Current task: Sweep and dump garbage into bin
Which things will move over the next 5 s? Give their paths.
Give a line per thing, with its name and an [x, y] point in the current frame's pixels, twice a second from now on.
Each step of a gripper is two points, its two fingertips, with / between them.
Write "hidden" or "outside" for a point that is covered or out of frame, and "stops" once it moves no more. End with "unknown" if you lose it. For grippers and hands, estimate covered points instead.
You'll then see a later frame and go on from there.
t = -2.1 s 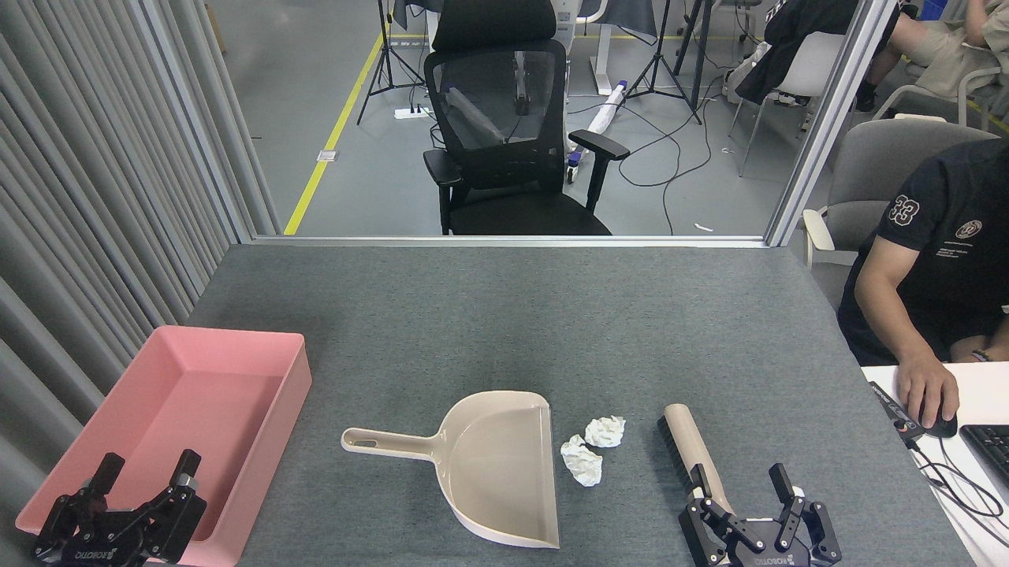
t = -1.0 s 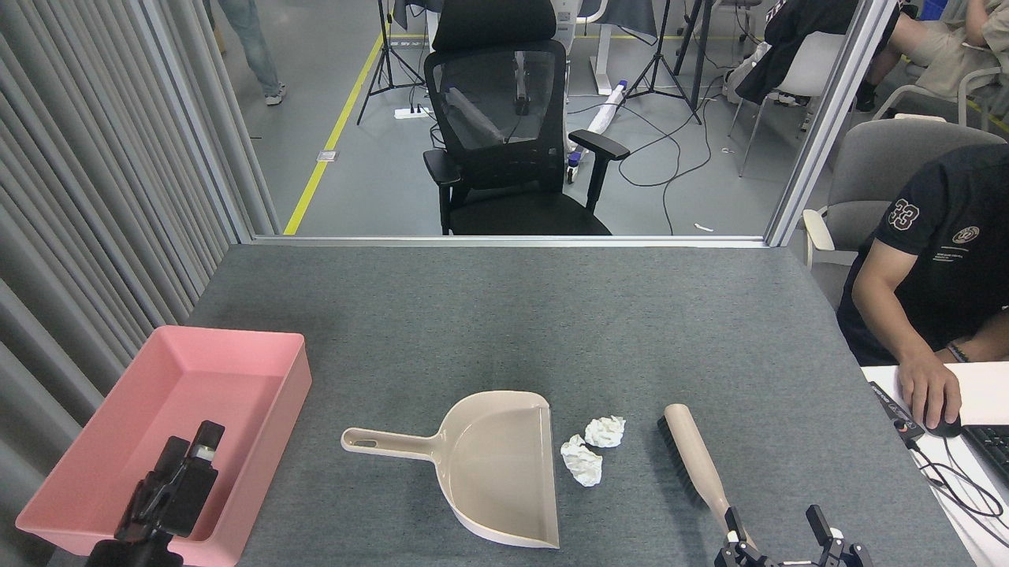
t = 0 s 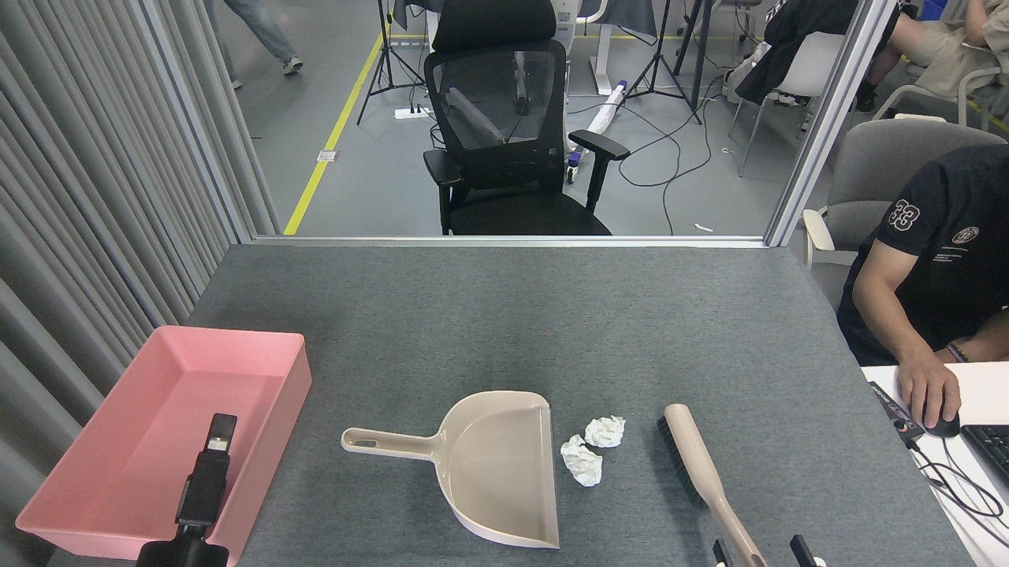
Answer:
robot's left gripper: [218, 440]/[224, 417] [268, 461]/[280, 437] [273, 472]/[287, 448] [295, 473]/[308, 447] [296, 467]/[309, 442] stops
robot's right gripper: [798, 538]/[725, 542] [793, 544]/[722, 548] [793, 557]/[721, 561] [796, 561]/[725, 563] [794, 551]/[724, 553] [793, 541]/[726, 543] [785, 538]/[726, 540] [776, 535]/[728, 537] [769, 537]/[730, 538] [767, 535]/[731, 537] [747, 532]/[735, 533]

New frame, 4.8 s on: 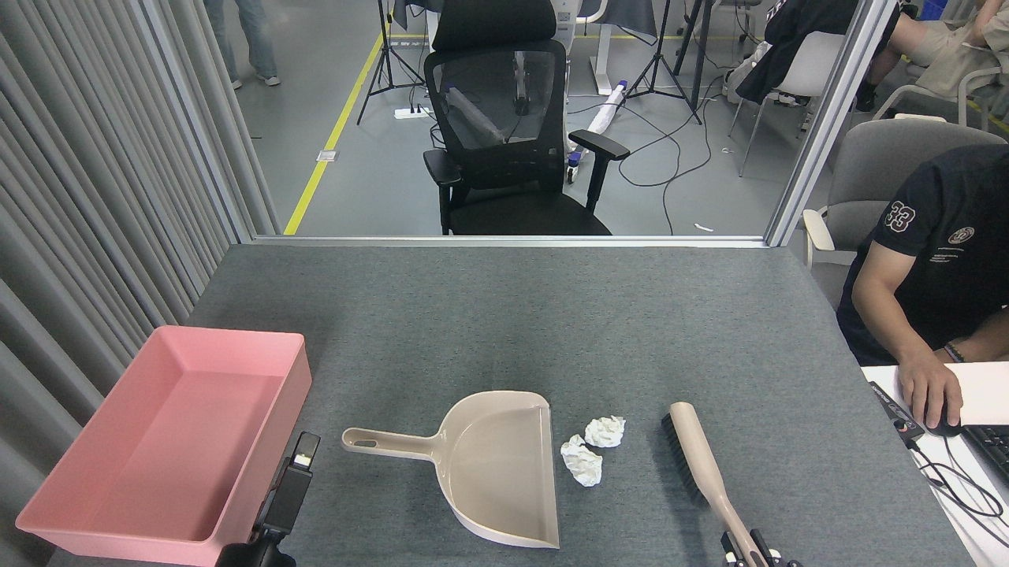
beige hand brush: [709, 479] [705, 476] [705, 472] [706, 472] [708, 471] [705, 471] [705, 470] [705, 469] [703, 468] [696, 476] [658, 488]
robot's left gripper: [295, 460]/[308, 435] [297, 460]/[310, 435] [337, 481]/[352, 455] [362, 467]/[389, 444] [379, 460]/[403, 434] [381, 452]/[403, 426] [380, 450]/[398, 426] [386, 445]/[399, 429] [388, 443]/[398, 431] stops
robot's right gripper: [752, 533]/[734, 534] [740, 531]/[740, 531] [740, 529]/[740, 529] [743, 530]/[743, 530] [744, 530]/[744, 530] [742, 530]/[742, 530] [742, 528]/[742, 528] [741, 528]/[741, 528] [740, 527]/[740, 527] [734, 536]/[734, 536] [699, 548]/[699, 548]

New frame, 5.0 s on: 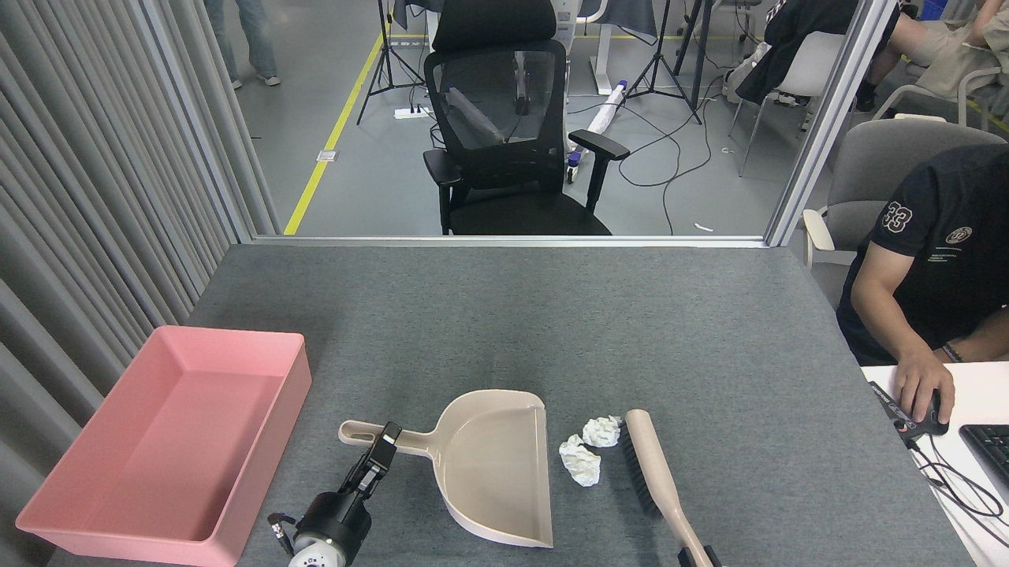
beige dustpan: [476, 461] [473, 460] [473, 461] [463, 458] [457, 435] [416, 400] [328, 373] [209, 365] [124, 380] [75, 403] [67, 366]
beige hand brush: [659, 488] [572, 479] [557, 452] [654, 462] [694, 473] [693, 479] stops
crumpled white paper ball: [602, 432] [496, 446] [462, 460] [452, 458] [446, 435] [407, 401] [320, 375] [200, 370] [122, 382] [90, 402] [208, 430]
crumpled white paper ball: [580, 461] [512, 476] [506, 477] [495, 474] [489, 450] [450, 413] [365, 383] [249, 375] [168, 391] [127, 420] [181, 464]
robot's left gripper: [385, 436]/[392, 427] [383, 433]/[391, 424] [383, 437]/[390, 428] [367, 436]/[372, 425] [364, 412]/[366, 401] [343, 387]/[343, 375] [212, 367]/[209, 353] [73, 367]/[68, 353] outside outside outside
robot's right gripper: [700, 548]/[700, 548] [609, 535]/[609, 535] [581, 504]/[581, 504] [715, 514]/[715, 514] [729, 531]/[729, 531] [729, 543]/[728, 543] stops

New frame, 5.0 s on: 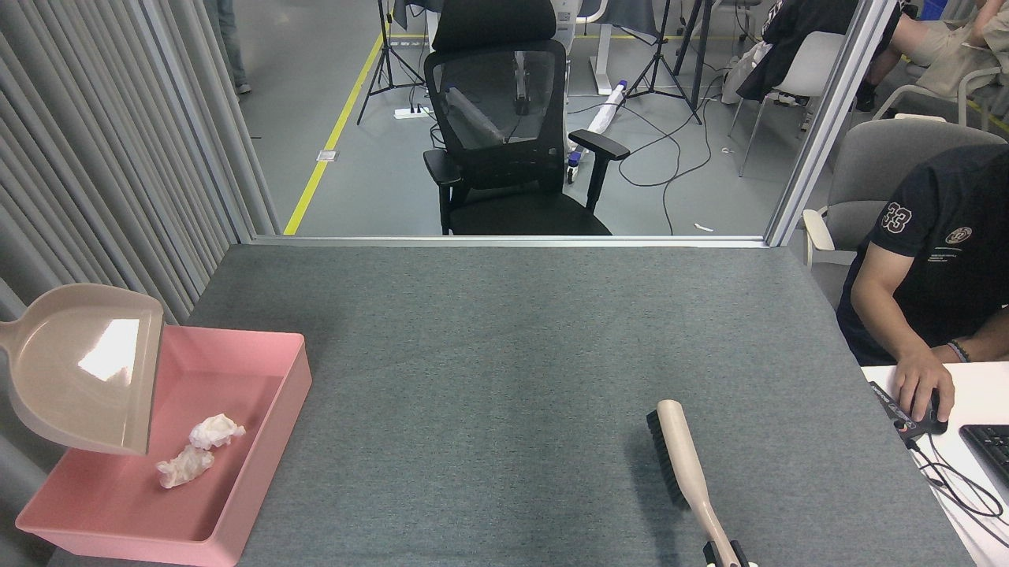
beige dustpan: [66, 364] [140, 312] [363, 388] [419, 434] [439, 456] [449, 461] stops
beige hand brush: [689, 480] [691, 485] [698, 489] [709, 487] stops
robot's left gripper: outside [1, 295]/outside [269, 366]/[270, 355] [327, 403]/[330, 392] [349, 427]/[352, 416] [357, 434]/[360, 422] [352, 435]/[354, 421] [352, 447]/[357, 420] [365, 483]/[376, 446] [330, 513]/[344, 478] [306, 516]/[323, 486]
robot's right gripper: [726, 543]/[721, 543] [729, 546]/[724, 546] [739, 550]/[733, 551] [751, 548]/[743, 548] [751, 546]/[742, 546] [757, 548]/[739, 548] [794, 554]/[726, 553] [825, 543]/[752, 539] [838, 544]/[764, 539] [837, 537]/[762, 533] [818, 503]/[744, 496]

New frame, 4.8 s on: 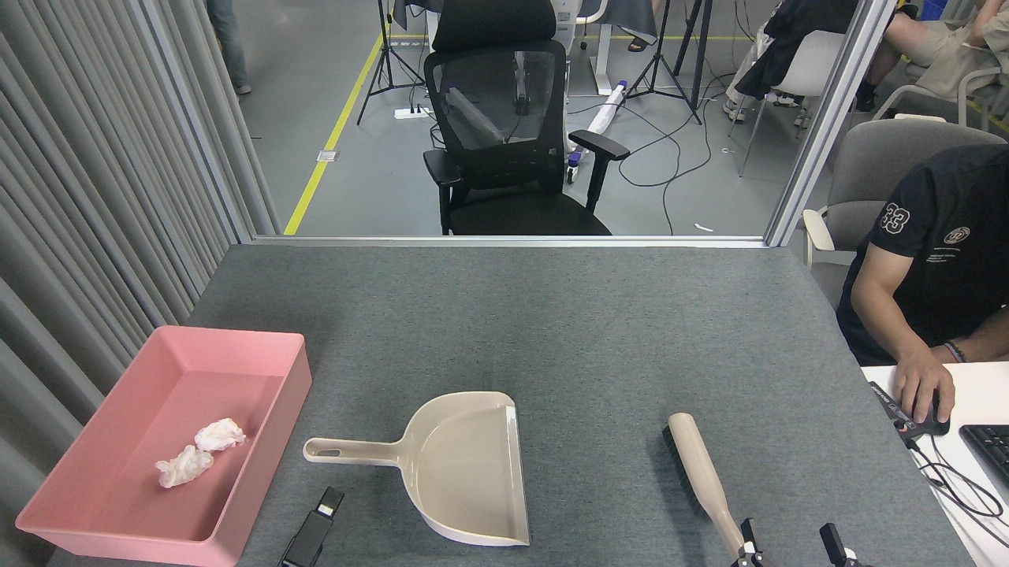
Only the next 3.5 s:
robot's left gripper: [318, 527]/[333, 493] [299, 505]/[326, 483] [251, 452]/[315, 450] [203, 455]/[275, 450] [164, 475]/[239, 465] [148, 472]/[224, 461] [149, 470]/[225, 460] [150, 451]/[227, 441]
robot's right gripper: [830, 524]/[755, 519] [805, 469]/[733, 464] [801, 436]/[727, 435] [759, 401]/[689, 400] [748, 392]/[681, 392] [736, 391]/[669, 392] [732, 397]/[665, 398] [733, 438]/[666, 439]

